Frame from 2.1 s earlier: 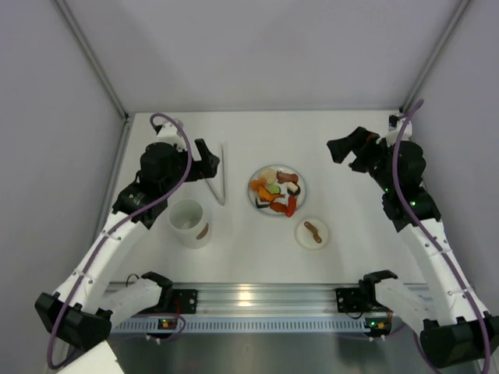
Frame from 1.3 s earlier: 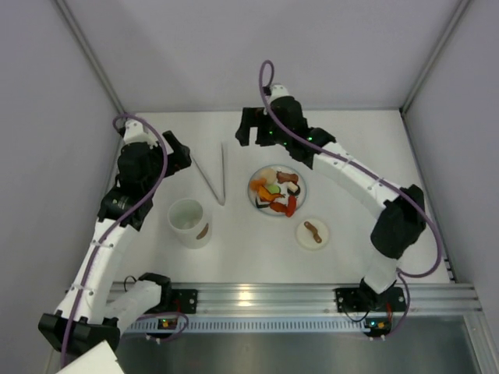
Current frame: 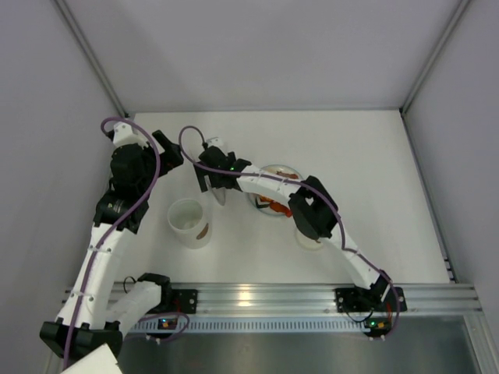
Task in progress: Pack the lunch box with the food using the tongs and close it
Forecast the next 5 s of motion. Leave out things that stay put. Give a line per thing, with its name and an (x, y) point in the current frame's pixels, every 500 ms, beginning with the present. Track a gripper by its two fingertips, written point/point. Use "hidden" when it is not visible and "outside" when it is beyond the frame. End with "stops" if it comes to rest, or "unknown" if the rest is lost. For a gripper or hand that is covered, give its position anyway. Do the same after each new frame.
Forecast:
metal tongs: (215, 175) (216, 172) (218, 171) (218, 171) (220, 171) (227, 168) (232, 153) (271, 161) (291, 179) (292, 201) (282, 204)
right gripper: (203, 190)/(233, 173) (208, 189)/(230, 176) (210, 189)/(233, 176) (208, 190)/(236, 173) (212, 190)/(235, 177) (220, 187)/(238, 179) (225, 173)/(244, 168) (266, 183)/(284, 177) (294, 204)/(311, 196) (296, 223)/(314, 214) (285, 226)/(303, 217)

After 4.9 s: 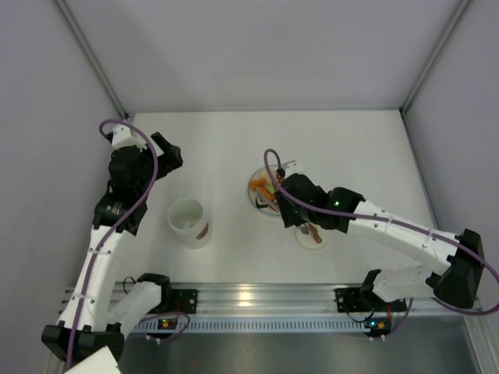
metal tongs: (282, 204) (278, 203) (275, 201) (280, 197) (260, 196) (234, 197) (204, 216) (201, 217) (200, 216) (201, 213) (234, 198)
orange chicken wing: (268, 195) (267, 193) (265, 190) (268, 185) (243, 185) (210, 185) (180, 208) (177, 210) (178, 214) (181, 224) (183, 229)
right gripper: (286, 226)/(304, 217) (281, 225)/(298, 216) (279, 222)/(295, 214) (282, 219)/(298, 210) (266, 217)/(280, 207) (245, 214)/(257, 203) (216, 231)/(226, 218) (211, 232)/(221, 219) (208, 232)/(219, 217) (210, 231)/(221, 214) (241, 217)/(254, 202)

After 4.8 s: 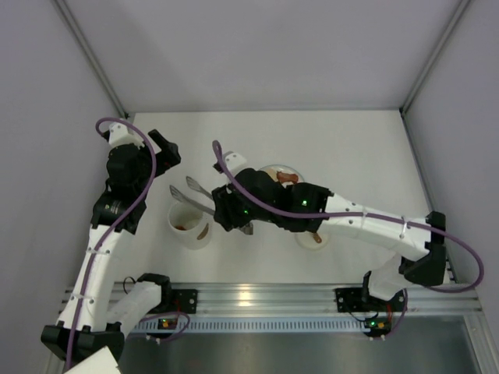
metal tongs: (211, 205) (282, 185) (278, 185) (276, 184) (277, 184) (278, 178) (277, 169) (241, 189) (217, 209) (221, 205) (246, 201)
round beige food slice: (268, 176) (268, 176) (268, 176) (268, 176) (268, 176) (266, 167) (261, 155) (217, 178) (192, 200) (191, 223) (191, 226)
right gripper: (220, 224)/(232, 206) (284, 203)/(300, 193) (279, 200)/(296, 190) (275, 198)/(293, 188) (276, 197)/(292, 188) (280, 193)/(294, 185) (283, 186)/(296, 179) (249, 206)/(260, 194) (228, 226)/(238, 210) (231, 224)/(242, 205) (252, 219)/(265, 202)

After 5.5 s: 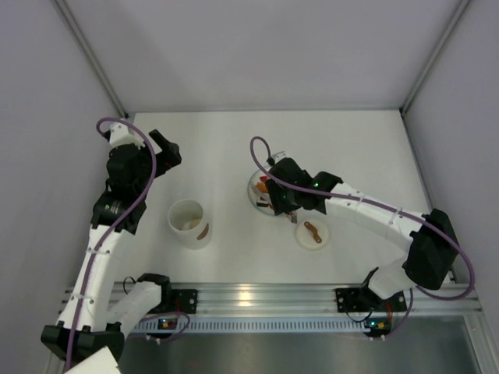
metal tongs: (275, 197) (273, 189) (272, 189) (274, 192) (275, 194) (275, 194) (275, 194) (274, 192) (275, 188) (275, 182) (255, 192)
orange fried shrimp: (264, 188) (264, 188) (264, 188) (264, 188) (264, 188) (264, 188) (264, 188) (263, 187) (265, 179) (264, 171) (235, 182)
right gripper: (277, 213)/(292, 200) (273, 204)/(288, 193) (273, 202)/(288, 192) (275, 206)/(290, 195) (276, 207)/(291, 196) (277, 208)/(292, 196) (277, 208)/(292, 196) (276, 206)/(290, 195) (278, 201)/(291, 191) (279, 197)/(292, 187) (262, 206)/(273, 195)

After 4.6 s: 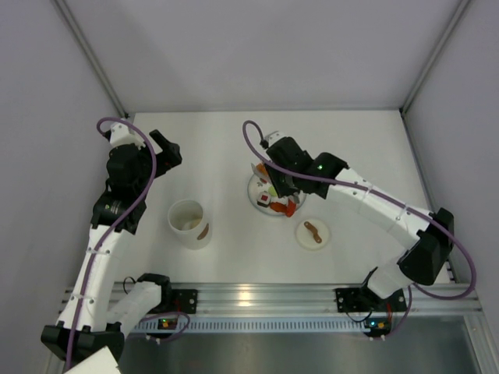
metal tongs: (275, 181) (247, 197) (220, 212) (216, 214) (266, 181) (300, 191) (299, 194) (299, 195) (288, 190) (245, 196) (239, 194)
orange fried shrimp: (264, 169) (225, 187) (188, 205) (191, 223) stops
small white food piece: hidden hidden hidden hidden hidden (292, 187) (292, 187) (292, 187) (277, 180) (221, 182) (202, 194)
right gripper: (279, 196)/(292, 186) (255, 209)/(265, 198) (233, 223)/(240, 210) (227, 228)/(234, 208) (273, 203)/(287, 188) (299, 209)/(316, 201) (298, 211)/(315, 203) (300, 212)/(314, 204) (291, 205)/(304, 198) (253, 211)/(264, 200) (249, 212)/(259, 199)

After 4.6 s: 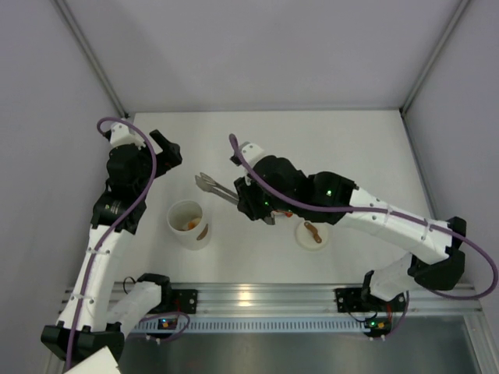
metal tongs: (233, 197) (241, 193) (248, 188) (274, 186) (300, 195) (300, 197) (299, 197) (298, 192) (281, 186) (234, 200) (210, 223)
small white food piece: (206, 183) (201, 198) (196, 214) (193, 221) stops
black curved food piece: hidden hidden hidden hidden (294, 191) (294, 191) (294, 190) (291, 182) (268, 173) (212, 187) (186, 212)
right gripper: (243, 213)/(253, 201) (250, 211)/(262, 198) (258, 210)/(270, 195) (279, 209)/(294, 196) (298, 214)/(316, 206) (297, 214)/(315, 206) (298, 214)/(313, 206) (298, 208)/(312, 201) (285, 202)/(298, 194) (243, 216)/(254, 204) (219, 237)/(228, 224)

